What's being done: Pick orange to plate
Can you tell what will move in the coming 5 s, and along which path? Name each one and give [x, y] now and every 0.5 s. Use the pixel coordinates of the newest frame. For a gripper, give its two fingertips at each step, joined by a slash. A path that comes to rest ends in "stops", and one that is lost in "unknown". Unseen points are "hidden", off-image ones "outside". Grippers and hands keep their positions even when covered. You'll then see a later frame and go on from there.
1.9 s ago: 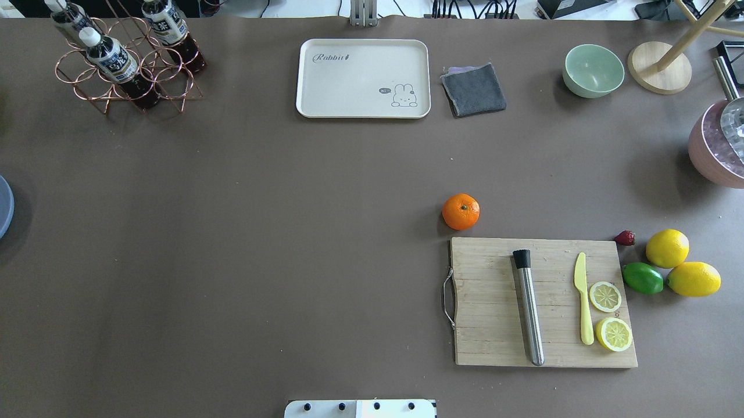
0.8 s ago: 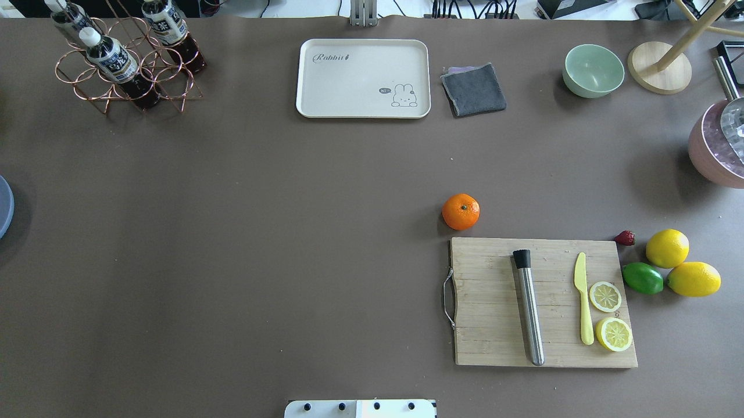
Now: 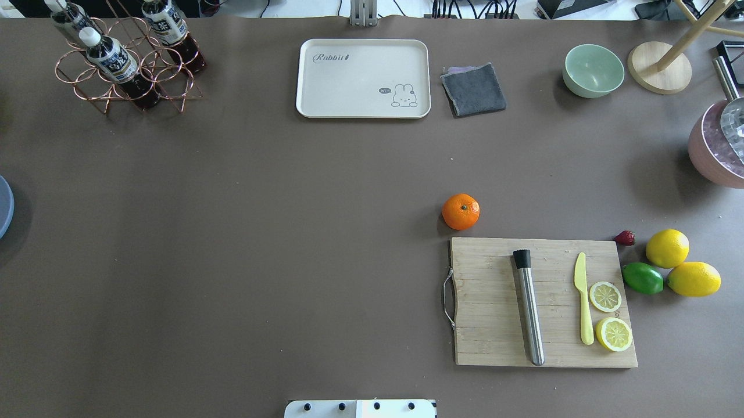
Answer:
blue plate: [0, 207] [0, 207] [0, 207] [0, 207] [0, 207] [0, 207] [0, 207] [0, 209] [2, 202] [81, 153] [221, 171]
robot's left gripper: outside outside outside outside outside outside outside outside outside [23, 153]/[24, 153] [167, 179]/[169, 179]
robot's right gripper: outside outside outside outside outside outside outside outside outside outside [689, 141]/[727, 133]

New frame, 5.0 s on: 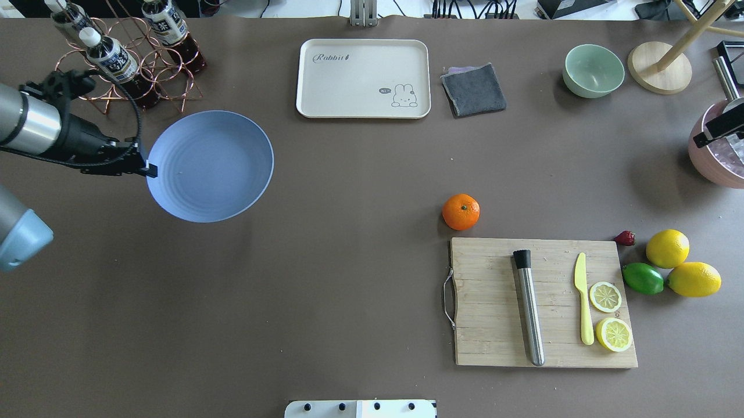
blue plate: [210, 166] [322, 218] [344, 233] [356, 245] stops
orange: [460, 211] [460, 211] [460, 211] [460, 211] [460, 211] [458, 212] [461, 212] [462, 212] [461, 212] [449, 209] [406, 215]
robot's left gripper: [154, 175]/[155, 174] [271, 224]/[273, 224] [297, 247]/[299, 247] [305, 253]/[308, 253] [299, 252]/[328, 245] [294, 250]/[334, 240] [296, 248]/[335, 238] [296, 246]/[335, 236] [296, 245]/[336, 234] [295, 242]/[335, 231] [244, 203]/[283, 194]
robot's right gripper: [697, 142]/[735, 134] [602, 148]/[641, 143] [504, 178]/[545, 174] [465, 197]/[507, 193] [452, 205]/[493, 200] [448, 211]/[488, 205] [441, 210]/[481, 206] [439, 214]/[478, 209] [442, 217]/[480, 212] [441, 217]/[472, 213] [386, 219]/[420, 217]

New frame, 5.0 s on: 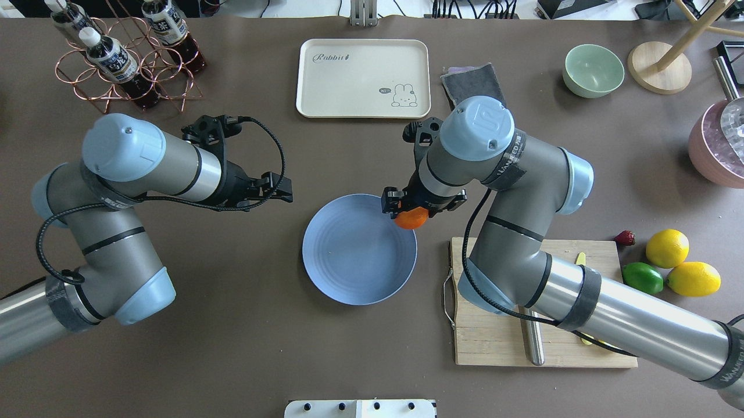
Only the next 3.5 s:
orange: [410, 211] [366, 246] [359, 253] stops
robot's left gripper: [251, 207]/[290, 198] [192, 180]/[231, 172] [186, 179]/[225, 171] [176, 174]/[216, 167] [69, 129]/[117, 135] outside outside outside
robot's right gripper: [393, 216]/[426, 214] [348, 252]/[382, 250] [342, 259]/[376, 257] [358, 239]/[402, 237] [508, 166]/[551, 161] [725, 144]/outside outside outside

